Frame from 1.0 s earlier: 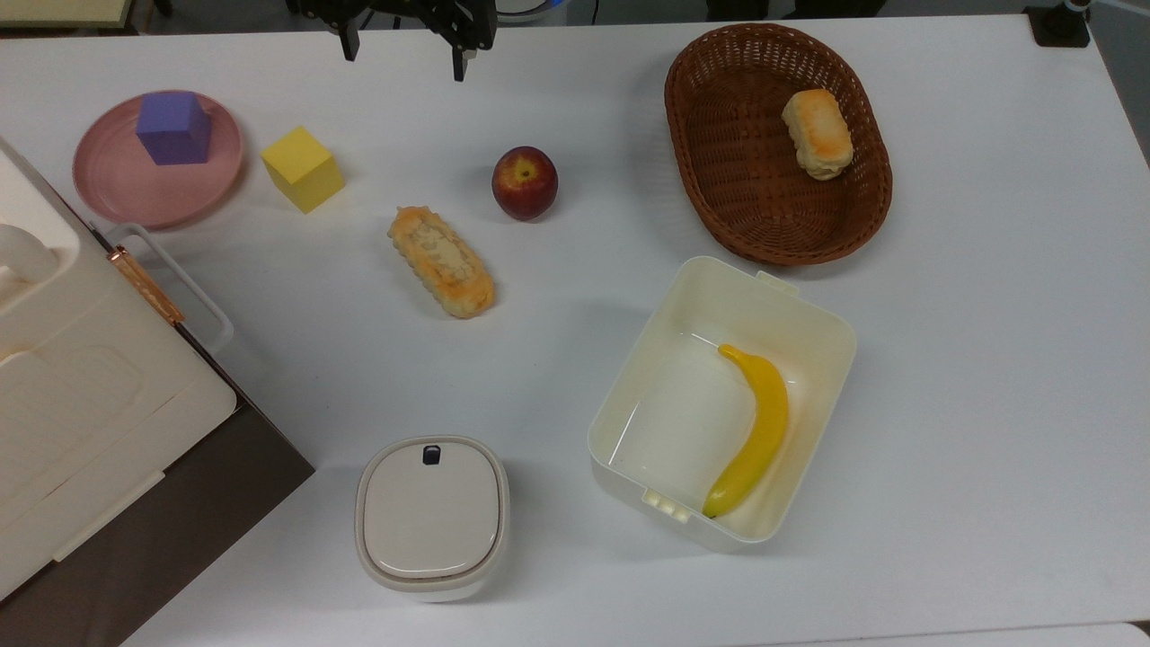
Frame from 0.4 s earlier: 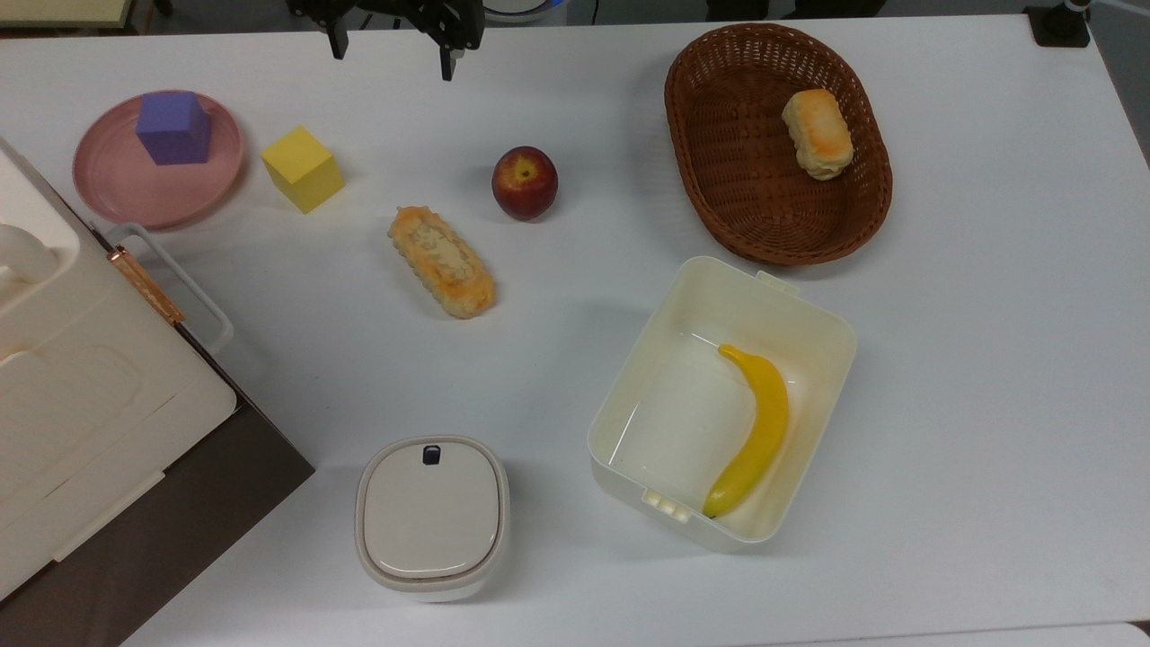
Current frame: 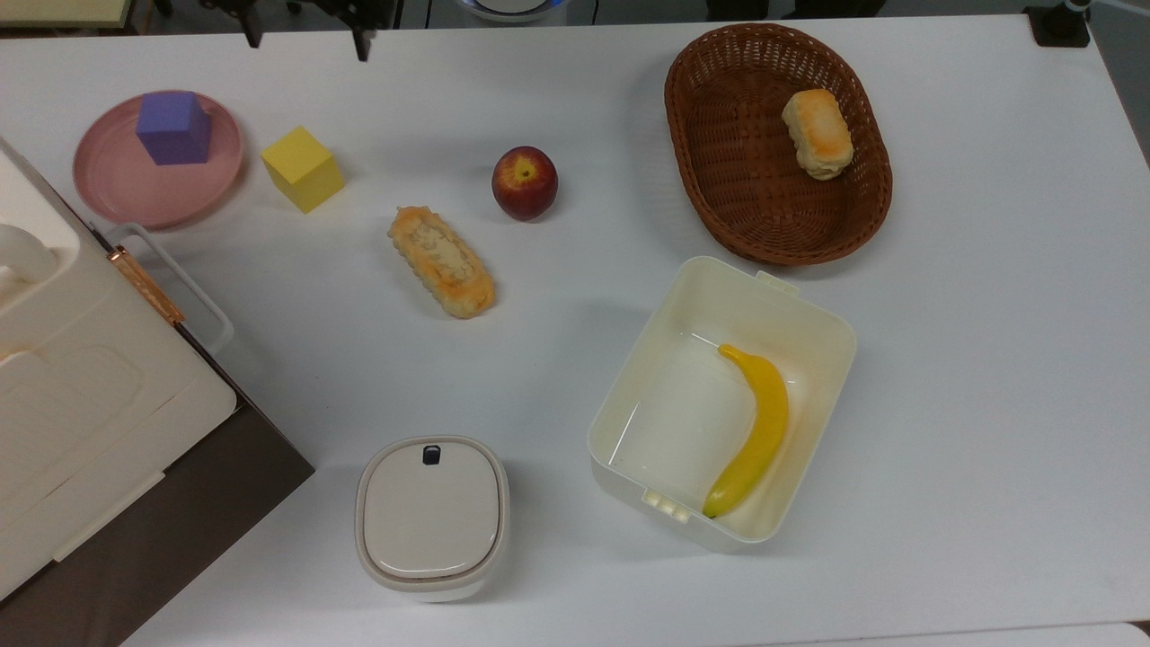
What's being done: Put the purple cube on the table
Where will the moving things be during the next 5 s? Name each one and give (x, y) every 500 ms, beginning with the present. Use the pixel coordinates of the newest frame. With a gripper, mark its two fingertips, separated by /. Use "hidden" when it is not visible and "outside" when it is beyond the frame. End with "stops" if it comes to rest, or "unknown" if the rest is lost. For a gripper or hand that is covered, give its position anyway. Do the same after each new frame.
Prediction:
purple cube: (174, 128) (174, 128) (174, 128) (174, 128) (174, 128) (167, 129) (192, 134) (258, 141) (347, 210) (323, 245) (318, 250)
gripper: (249, 27)/(350, 36) (184, 33)/(274, 25) (164, 71)/(241, 62) (125, 85)/(200, 82) (124, 116)/(196, 114) (140, 125)/(204, 123) (143, 118)/(188, 116) (228, 127)/(276, 123) (286, 142)/(362, 141) (321, 123)/(409, 127) (355, 99)/(450, 106)

